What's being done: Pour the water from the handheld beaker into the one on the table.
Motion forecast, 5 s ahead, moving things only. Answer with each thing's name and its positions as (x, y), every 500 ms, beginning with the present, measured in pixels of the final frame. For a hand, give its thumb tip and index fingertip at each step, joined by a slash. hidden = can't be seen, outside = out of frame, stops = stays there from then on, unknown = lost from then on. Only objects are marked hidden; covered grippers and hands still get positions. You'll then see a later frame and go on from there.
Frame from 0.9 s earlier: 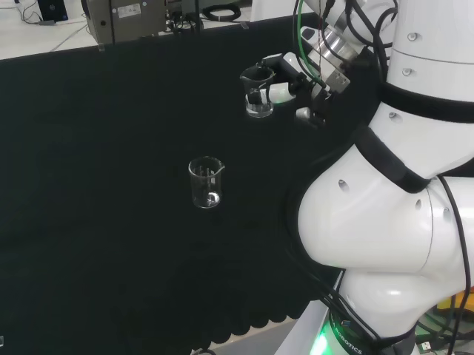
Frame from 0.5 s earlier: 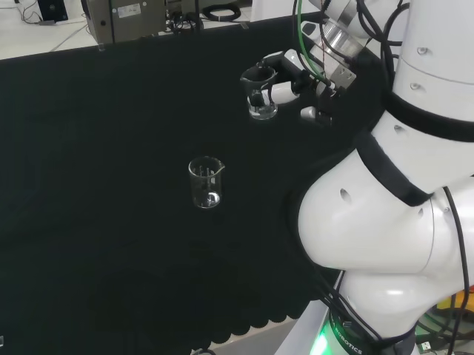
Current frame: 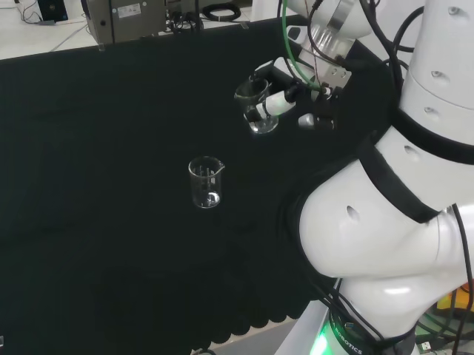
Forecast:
clear glass beaker: (256, 106) (250, 130) (244, 140) (238, 148) (237, 149) (234, 148) (221, 139) (215, 129) (218, 130) (224, 139) (230, 149)
robot hand: (247, 117)/(252, 81) (242, 143)/(240, 107) (238, 155)/(230, 119) (234, 166)/(221, 130) (235, 168)/(219, 132) (233, 167)/(217, 133) (220, 160)/(204, 126) (214, 151)/(199, 116) (217, 151)/(202, 117) (222, 160)/(209, 126) (228, 168)/(216, 135)

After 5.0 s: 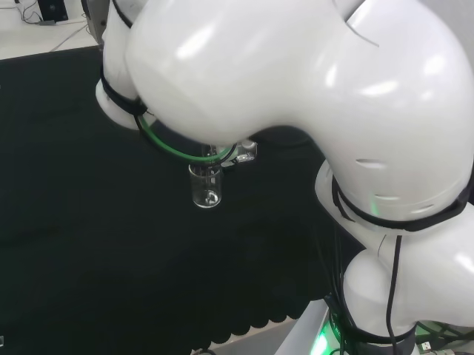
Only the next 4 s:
clear glass beaker: (230, 149) hidden hidden hidden hidden hidden hidden hidden (234, 133)
robot hand: (228, 168)/(216, 135) (229, 168)/(218, 137) (230, 168)/(220, 137) (230, 166)/(222, 137) (230, 164)/(224, 136) (230, 164)/(224, 136) (231, 160)/(224, 132) (230, 156)/(223, 126) (230, 152)/(222, 121)

